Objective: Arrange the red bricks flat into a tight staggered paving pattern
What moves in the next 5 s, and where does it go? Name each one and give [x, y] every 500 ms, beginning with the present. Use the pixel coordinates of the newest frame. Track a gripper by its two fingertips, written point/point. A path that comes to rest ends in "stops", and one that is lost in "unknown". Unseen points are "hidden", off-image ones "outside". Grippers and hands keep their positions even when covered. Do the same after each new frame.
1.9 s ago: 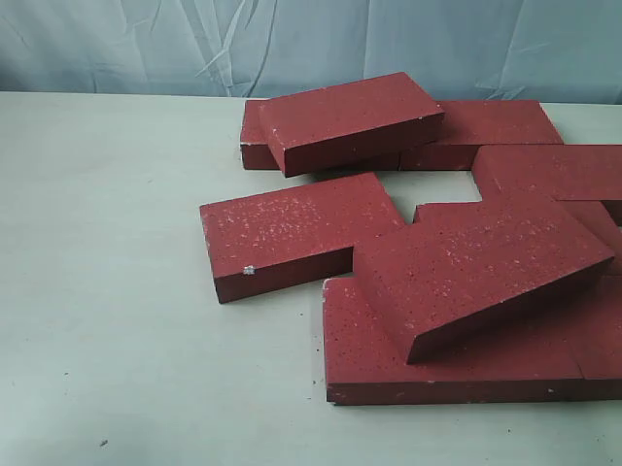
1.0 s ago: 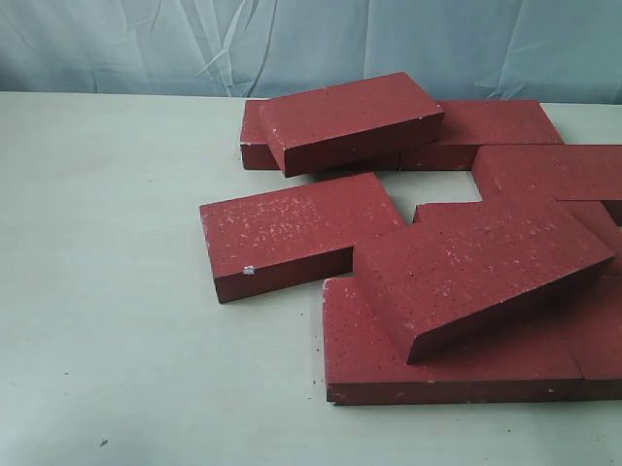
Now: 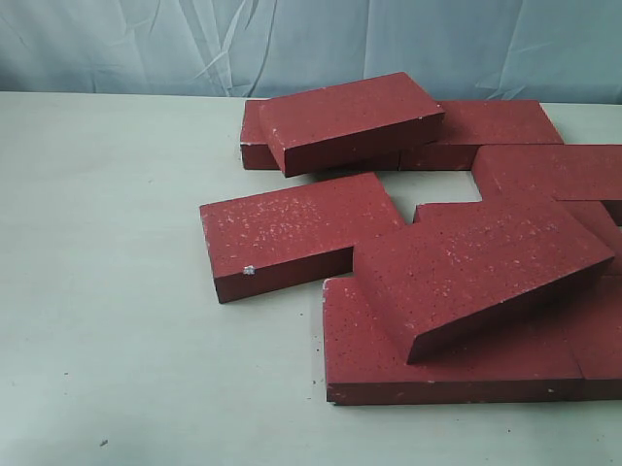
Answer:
speckled red brick: [478, 272] [478, 272] [478, 272] [478, 272] [478, 272] [478, 272] [478, 272] [478, 272] [496, 267] [526, 259] [556, 250]
robot's right gripper: outside outside outside outside outside [583, 145]/[583, 145] [378, 237]/[378, 237] [327, 295]/[327, 295] [398, 292]/[398, 292] [431, 270]/[431, 270] [428, 250]/[428, 250]

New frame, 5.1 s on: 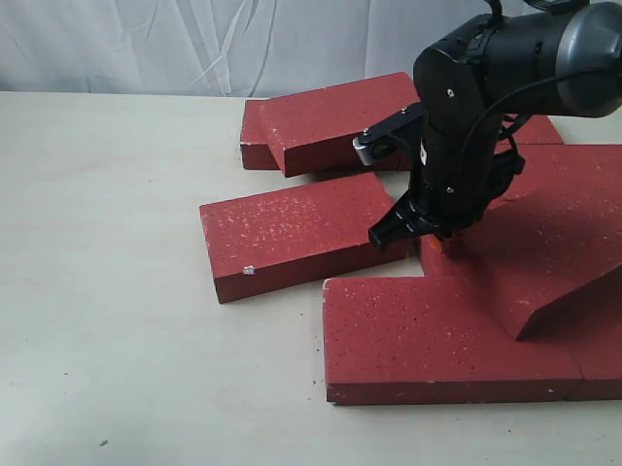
red brick with white chip: [303, 234] [303, 234] [303, 234] [303, 234] [303, 234] [304, 225] [306, 205] [306, 190] stops
robot's right gripper: [439, 249]/[439, 249] [407, 257]/[407, 257] [337, 206]/[337, 206] [286, 249]/[286, 249] [277, 297]/[277, 297] [288, 271]/[288, 271] [294, 247]/[294, 247] [294, 231]/[294, 231] [290, 216]/[290, 216] [288, 212]/[288, 212] [291, 194]/[291, 194]

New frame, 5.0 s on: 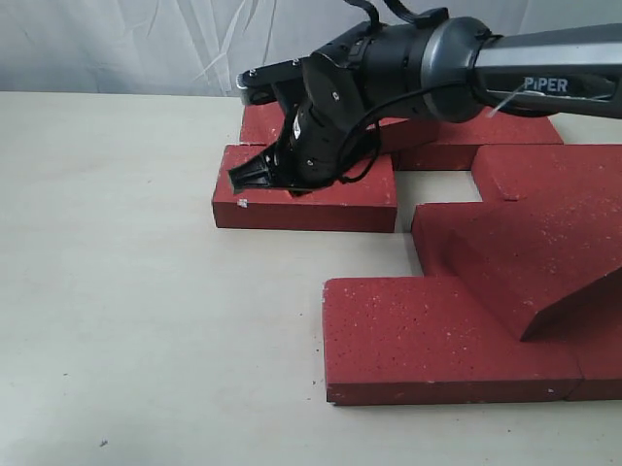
robot's left gripper: outside outside outside outside outside outside outside outside outside outside [57, 160]/[57, 160]
robot's right gripper: [291, 194]/[291, 194] [296, 196]/[296, 196] [333, 146]/[333, 146] [437, 120]/[437, 120] [447, 117]/[447, 117] [448, 119]/[448, 119] [447, 119]/[447, 119] [444, 123]/[444, 123] [443, 119]/[443, 119] [443, 117]/[443, 117] [439, 113]/[439, 113]

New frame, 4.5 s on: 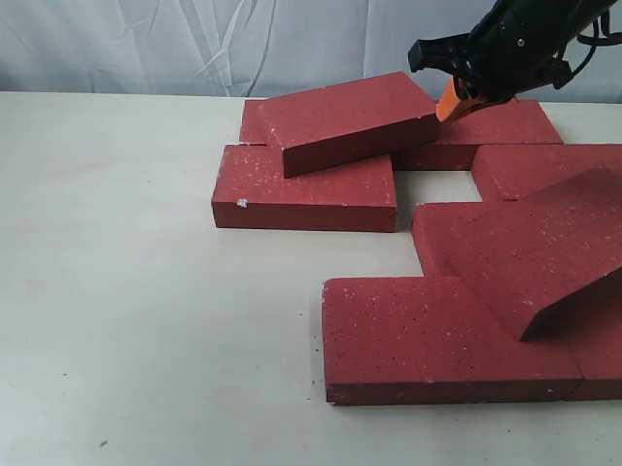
red brick with white chip: [306, 185] [306, 185] [306, 185] [306, 185] [306, 185] [323, 184] [346, 184] [358, 183] [375, 184] [392, 184] [403, 184]
robot's left gripper: outside [57, 160]/[57, 160] [160, 173]/[161, 173] [196, 185]/[196, 185] [203, 190]/[203, 190] [231, 211]/[231, 211] [254, 209]/[255, 209] [269, 200]/[269, 200] [274, 202]/[275, 202] [310, 196]/[311, 196] [315, 202]/[315, 202]
robot's right gripper: [443, 117]/[443, 117] [439, 113]/[439, 113] [432, 110]/[432, 110] stops

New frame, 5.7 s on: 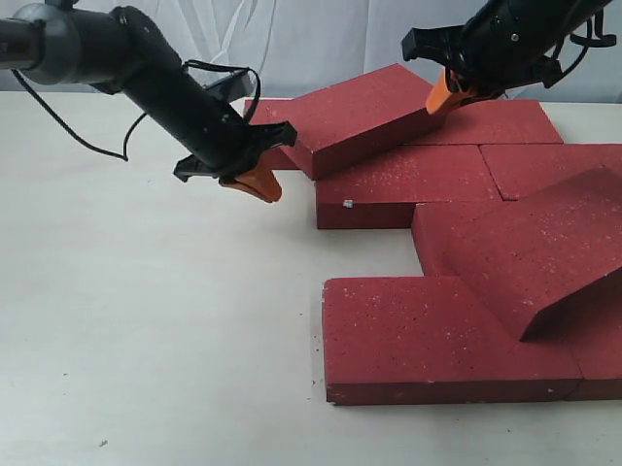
speckled red brick: [566, 249] [566, 249] [566, 249] [566, 249] [566, 249] [566, 249] [550, 253] [535, 257] [513, 248] [449, 198] [330, 189]
robot's left gripper: [280, 199]/[280, 199] [301, 200]/[301, 200] [360, 237]/[361, 237] [404, 280]/[405, 280] [446, 284]/[447, 284] [454, 301]/[454, 301] [434, 305]/[435, 306] [433, 311]/[433, 312] [420, 310]/[420, 310] [333, 222]/[333, 222] [206, 183]/[206, 183]
robot's right gripper: [432, 109]/[432, 109] [443, 136]/[443, 136] [525, 133]/[525, 133] outside outside outside [613, 184]/[613, 184] [603, 188]/[603, 188] [584, 190]/[584, 190] [546, 150]/[546, 150] [426, 159]/[426, 159]

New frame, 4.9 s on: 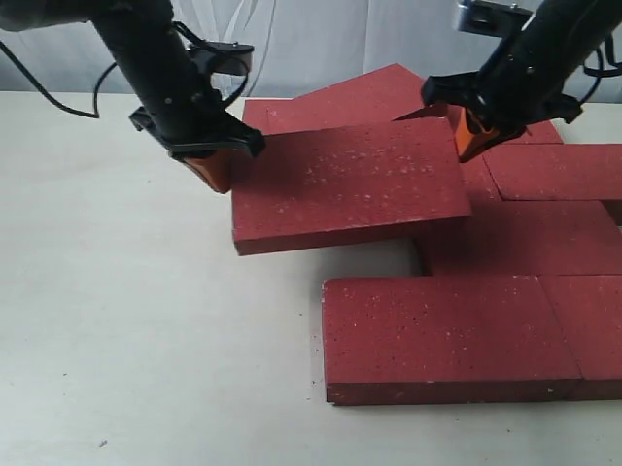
speckled red brick: [348, 184] [257, 208] [184, 232] [187, 254] [190, 255] [207, 256] [220, 255] stops
robot's left gripper: [231, 190]/[231, 190] [121, 169]/[122, 169] [89, 225]/[90, 225] [68, 231]/[69, 231] [76, 230]/[76, 230] [123, 244]/[124, 244] [131, 240]/[131, 240] [109, 235]/[109, 235] [111, 243]/[111, 243] stops
robot's right gripper: [452, 159]/[452, 159] [327, 199]/[327, 199] [295, 228]/[295, 228] [310, 244]/[310, 244] [348, 190]/[348, 190] [365, 177]/[365, 177] [366, 179]/[366, 179] [332, 225]/[332, 225] [264, 326]/[264, 326] [280, 326]/[280, 326] [285, 311]/[285, 311]

